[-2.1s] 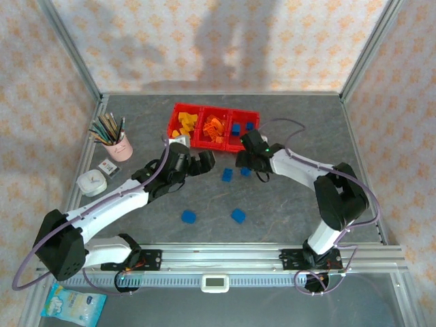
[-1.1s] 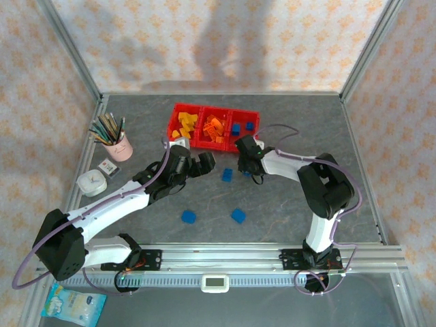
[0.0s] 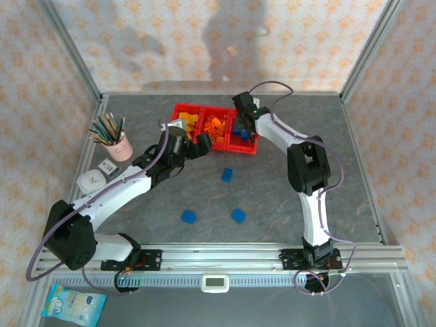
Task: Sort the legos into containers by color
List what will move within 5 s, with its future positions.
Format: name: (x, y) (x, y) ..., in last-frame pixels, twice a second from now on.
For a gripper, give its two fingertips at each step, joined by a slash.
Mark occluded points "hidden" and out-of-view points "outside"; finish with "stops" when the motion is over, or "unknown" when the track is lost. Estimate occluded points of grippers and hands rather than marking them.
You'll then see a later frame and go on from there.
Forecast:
rectangular blue lego brick: (227, 175) (227, 175) (227, 175) (228, 175) (228, 176) (232, 160) (238, 137) (239, 140) stops
robot's left gripper: (185, 146)/(206, 139) (184, 146)/(205, 139) (175, 166)/(195, 157) (172, 167)/(192, 158) (171, 169)/(191, 160) (174, 164)/(194, 155) (181, 153)/(202, 144) (181, 150)/(201, 141) (173, 166)/(192, 157) (170, 180)/(188, 170) (170, 180)/(188, 170)
robot's right gripper: (242, 124)/(252, 125) (240, 129)/(252, 131) (232, 164)/(248, 166) (220, 169)/(236, 170) (224, 171)/(233, 171) (227, 161)/(234, 161) (239, 121)/(247, 122) (237, 123)/(250, 125) (231, 172)/(249, 171) (228, 207)/(249, 208) (230, 210)/(246, 213)

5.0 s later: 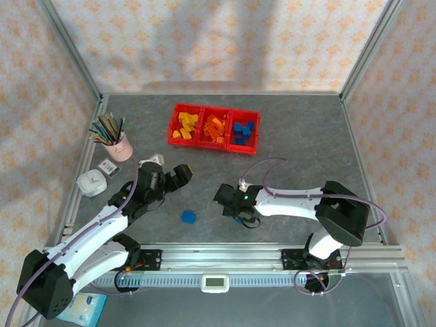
square blue lego brick: (238, 215) (238, 215) hidden hidden hidden hidden (247, 140) stops
robot's left gripper: (170, 180)/(188, 170) (172, 181)/(190, 171) (175, 172)/(194, 162) (186, 152)/(206, 144) (188, 147)/(208, 140) (173, 152)/(193, 144) (155, 177)/(176, 167) (143, 192)/(163, 179) (141, 195)/(160, 181) (141, 195)/(161, 181) (148, 187)/(169, 175)
robot's right gripper: (230, 210)/(246, 213) (234, 210)/(244, 213) (232, 179)/(242, 181) (242, 130)/(251, 131) (239, 121)/(253, 123) (213, 144)/(231, 143) (186, 200)/(206, 191) (180, 223)/(198, 210) (187, 218)/(203, 208) (193, 210)/(200, 206) (196, 190)/(204, 188)

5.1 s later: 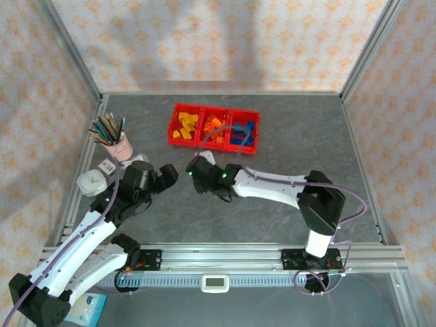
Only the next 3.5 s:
robot's left gripper: (152, 183)/(172, 171) (166, 158)/(187, 148) (170, 148)/(191, 139) (165, 146)/(186, 136) (116, 160)/(138, 146) (117, 164)/(140, 155) (120, 153)/(144, 147) (121, 152)/(145, 147)
robot's right gripper: (200, 181)/(207, 179) (231, 131)/(238, 132) (238, 116)/(247, 118) (237, 113)/(253, 116) (285, 133)/(309, 142) (301, 148)/(324, 157) (296, 149)/(319, 155) (295, 148)/(318, 154)

